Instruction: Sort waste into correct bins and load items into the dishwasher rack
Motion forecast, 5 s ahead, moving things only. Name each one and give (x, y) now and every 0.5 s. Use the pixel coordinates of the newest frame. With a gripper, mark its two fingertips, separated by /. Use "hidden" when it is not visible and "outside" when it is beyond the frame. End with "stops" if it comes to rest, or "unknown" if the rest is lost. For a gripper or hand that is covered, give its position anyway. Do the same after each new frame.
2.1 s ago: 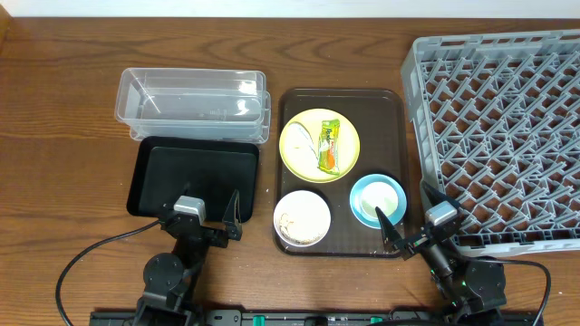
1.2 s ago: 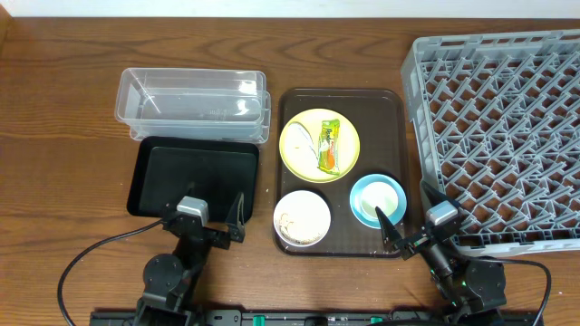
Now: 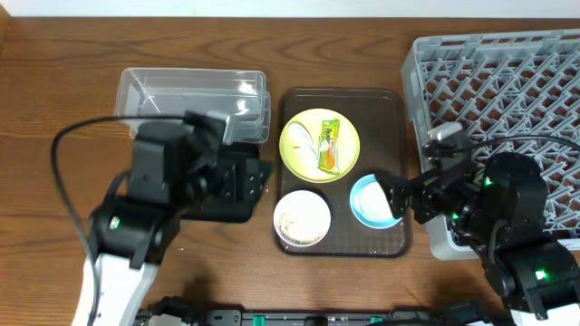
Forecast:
crumpled white napkin: (302, 145) hidden hidden hidden (310, 134) hidden hidden (249, 105) (249, 105) hidden (249, 105)
yellow-green snack wrapper: (329, 147) (329, 147) (329, 147) (330, 146) (331, 146) (331, 146) (331, 146) (332, 146) (337, 148) (280, 94) (227, 114)
robot's left gripper: (230, 154)/(274, 165) (287, 166)/(316, 172) (292, 150)/(319, 151) (296, 148)/(309, 147) (309, 129)/(310, 129) (242, 91)/(256, 88) (256, 104)/(280, 102) (317, 146)/(338, 154) (324, 156)/(325, 156) (258, 98)/(259, 98) (218, 105)/(246, 99)
robot's right gripper: (376, 174)/(420, 152) (404, 169)/(452, 171) (404, 169)/(447, 173) (403, 170)/(445, 173) (403, 170)/(445, 173) (403, 170)/(445, 173) (403, 173)/(445, 177) stops

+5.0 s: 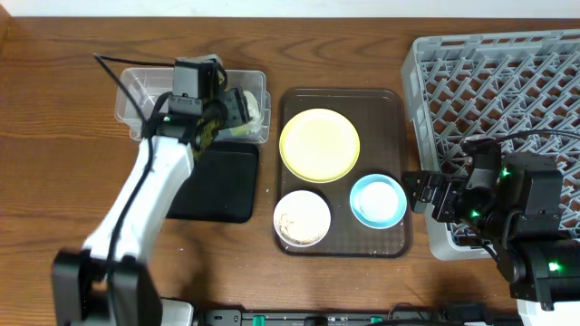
white bowl: (302, 218) (302, 218) (302, 218) (303, 222) (305, 225) (306, 228) (285, 205) (252, 173) (233, 162) (227, 158) (225, 156)
robot's left gripper: (218, 105)/(246, 99) (226, 113)/(255, 112) (272, 186)/(300, 190) (274, 206)/(300, 211) (316, 231)/(337, 239) (329, 241)/(332, 243) (317, 216)/(318, 216) (257, 161)/(258, 161) (230, 154)/(230, 153) (225, 151)/(225, 151) (223, 147)/(223, 147)

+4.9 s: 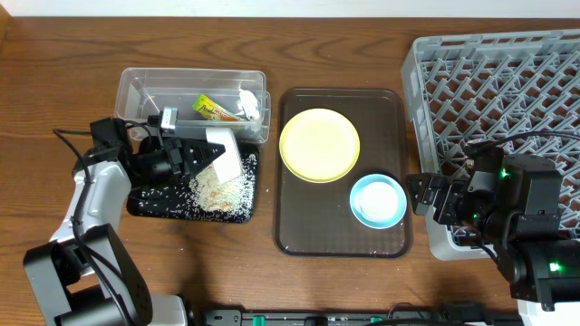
white bowl: (225, 155) (226, 159) (244, 170) (288, 199) (313, 214) (316, 207) stops
white cup: (379, 200) (379, 200) (379, 200) (379, 200) (379, 200) (379, 200) (379, 200) (379, 200) (379, 200) (365, 185) (348, 167)
robot's left gripper: (223, 148)/(223, 147) (224, 151)/(224, 151) (252, 163)/(252, 163) (321, 205)/(322, 205) (314, 212)/(335, 218) (270, 175)/(302, 178) (199, 186)/(235, 177) (233, 173)/(262, 171) (334, 185)/(358, 195) (353, 193)/(371, 201) (354, 197)/(356, 197)
robot's right gripper: (408, 179)/(452, 185) (408, 178)/(452, 184) (408, 176)/(452, 182) (408, 176)/(453, 182) (408, 176)/(453, 182) (397, 187)/(425, 189) (392, 196)/(410, 199) (386, 188)/(414, 192) (415, 184)/(449, 194) (416, 186)/(451, 199) (416, 186)/(451, 199)

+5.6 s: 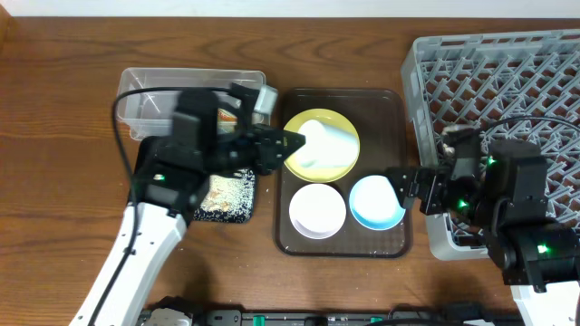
white cup: (327, 145) (319, 166) (318, 166) (321, 168) (320, 168) (319, 166) (351, 162) (432, 177) (478, 214) (469, 226) (469, 227)
robot's left gripper: (306, 141)/(307, 141) (300, 160)/(300, 161) (299, 160)/(299, 160) (300, 162)/(300, 162) (300, 162)/(300, 162) (300, 160)/(300, 161) (299, 159)/(300, 165) (299, 159)/(300, 165) (299, 159)/(300, 165) (299, 158)/(301, 164) (294, 161)/(309, 160)
robot's right gripper: (389, 172)/(428, 171) (329, 189)/(342, 153) (319, 191)/(325, 167) (321, 193)/(330, 161) (319, 194)/(326, 156) (320, 190)/(323, 161) (330, 179)/(337, 156) (456, 188)/(482, 199) (470, 215)/(496, 231) (453, 196)/(495, 222) (391, 190)/(423, 188)

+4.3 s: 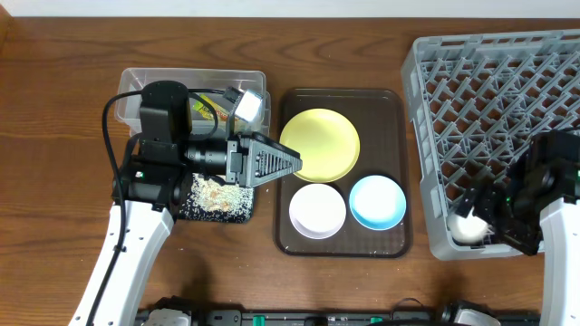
robot's left gripper: (299, 159)/(300, 165) (296, 152)/(304, 154) (288, 165)/(307, 164) (280, 185)/(302, 184) (265, 185)/(292, 187) (196, 180)/(236, 171) (194, 181)/(238, 171) (191, 185)/(236, 176) (170, 174)/(215, 169) (177, 183)/(220, 185) (181, 184)/(223, 186)
robot's right gripper: (458, 210)/(503, 237) (417, 176)/(450, 182) (388, 192)/(425, 193) (390, 190)/(427, 193) (393, 188)/(417, 192) (384, 189)/(427, 197) stops

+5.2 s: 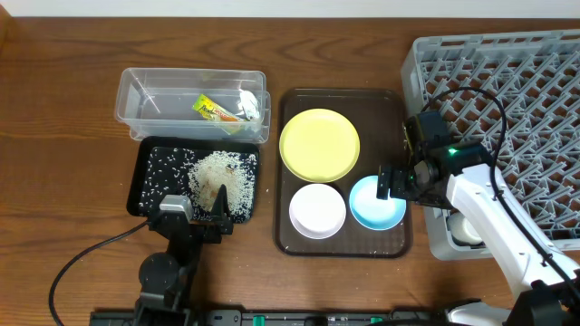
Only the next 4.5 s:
light blue bowl: (377, 202) (377, 202) (377, 202) (377, 202) (383, 188) (436, 150) (489, 129) (496, 140) (482, 148) (458, 161)
robot's right gripper: (383, 189)/(427, 197) (386, 204)/(431, 203) (371, 188)/(404, 193) (393, 203)/(416, 208) (403, 207)/(403, 207) (488, 143)/(488, 143) (524, 140)/(524, 140) (523, 150)/(523, 150) (500, 160)/(500, 160) (456, 184)/(463, 184)

